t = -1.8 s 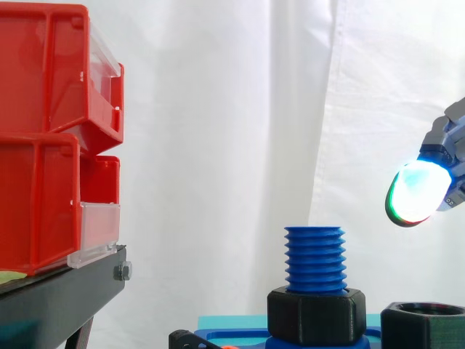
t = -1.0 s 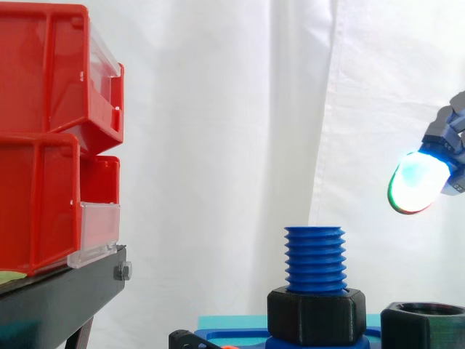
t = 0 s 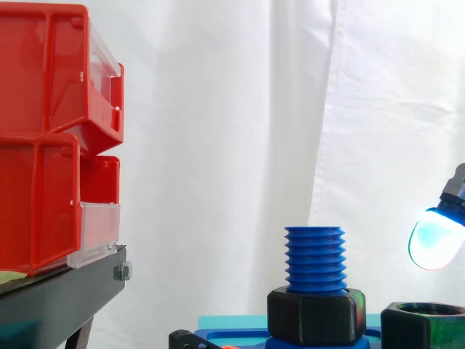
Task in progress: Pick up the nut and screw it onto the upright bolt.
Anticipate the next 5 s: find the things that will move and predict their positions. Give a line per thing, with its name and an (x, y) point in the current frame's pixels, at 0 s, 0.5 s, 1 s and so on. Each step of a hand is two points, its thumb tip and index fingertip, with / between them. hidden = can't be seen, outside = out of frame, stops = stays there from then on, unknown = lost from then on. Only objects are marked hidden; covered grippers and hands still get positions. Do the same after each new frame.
black hex nut: (432, 329) (432, 329) (432, 329) (434, 330) (435, 331) (434, 330) (430, 300) (444, 212) (414, 142) (342, 152) (312, 175)
five-fingered robot hand: (464, 280)/(423, 265) (464, 296)/(419, 284) (464, 318)/(414, 302) (461, 340)/(409, 316) (453, 343)/(406, 321) (452, 341)/(415, 325) (453, 305)/(417, 299) (460, 208)/(430, 222) (425, 133)/(398, 161) (350, 146)/(329, 167) (320, 172)/(302, 187)

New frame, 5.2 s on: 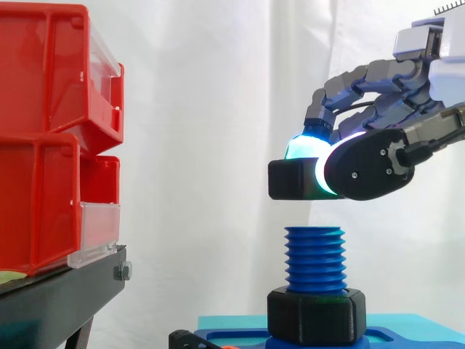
black hex nut: (312, 179) (310, 174) (306, 196) (303, 212) (305, 215) (306, 219) (306, 219) (312, 215) (311, 220) (311, 225) (310, 228)
five-fingered robot hand: (321, 175)/(301, 191) (322, 172)/(298, 188) (317, 191)/(293, 206) (312, 205)/(290, 221) (313, 209)/(292, 228) (314, 212)/(287, 228) (315, 214)/(287, 228) (325, 227)/(293, 246) (327, 230)/(294, 245) (329, 234)/(295, 244) (330, 237)/(294, 243)

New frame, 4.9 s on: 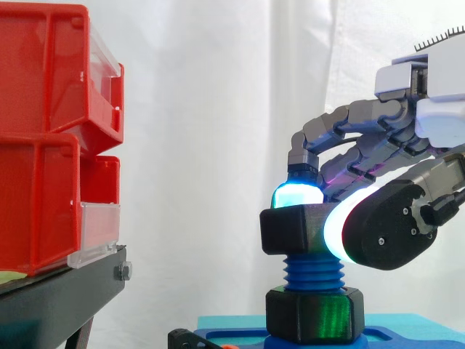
five-fingered robot hand: (331, 237)/(296, 243) (323, 216)/(280, 238) (290, 114)/(248, 213) (275, 35)/(234, 189) (267, 37)/(225, 204) (266, 61)/(231, 229) (268, 106)/(247, 251) (267, 129)/(264, 260) (262, 121)/(267, 247) (248, 68)/(224, 209) (248, 59)/(216, 219)

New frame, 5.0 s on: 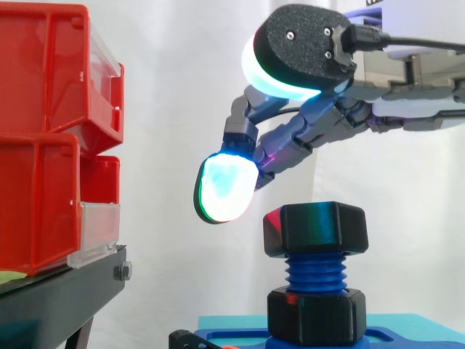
five-fingered robot hand: (248, 59)/(216, 219) (252, 75)/(227, 228) (256, 91)/(238, 237) (257, 106)/(239, 239) (259, 121)/(239, 242) (250, 80)/(208, 212) (259, 81)/(204, 230) (264, 93)/(222, 245) (267, 120)/(244, 256) (271, 147)/(269, 266) (268, 139)/(264, 256)

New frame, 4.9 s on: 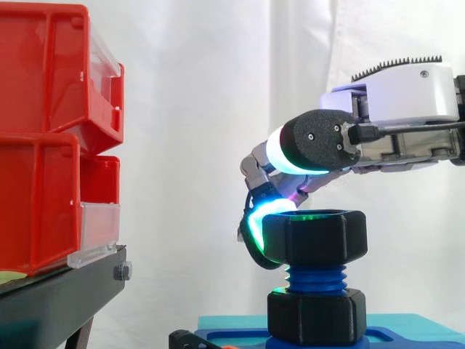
five-fingered robot hand: (271, 148)/(275, 263) (256, 100)/(223, 226) (258, 98)/(231, 230) (259, 96)/(239, 233) (266, 126)/(247, 248) (270, 151)/(263, 258) (262, 129)/(239, 238) (258, 104)/(226, 230) (257, 93)/(220, 229) (268, 123)/(221, 244) (277, 146)/(230, 254)

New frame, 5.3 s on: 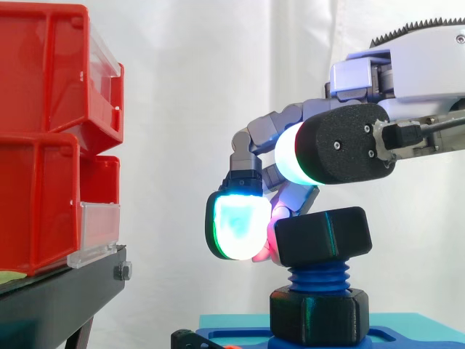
black hex nut: (320, 237) (320, 243) (321, 246) (320, 248) (320, 248) (319, 248) (318, 249) (317, 250) stops
five-fingered robot hand: (280, 153)/(235, 257) (288, 181)/(254, 270) (293, 193)/(273, 280) (275, 137)/(225, 230) (270, 112)/(212, 216) (274, 105)/(210, 218) (285, 135)/(221, 241) (295, 160)/(233, 258) (297, 160)/(255, 254) (299, 160)/(276, 250) (300, 160)/(289, 248)

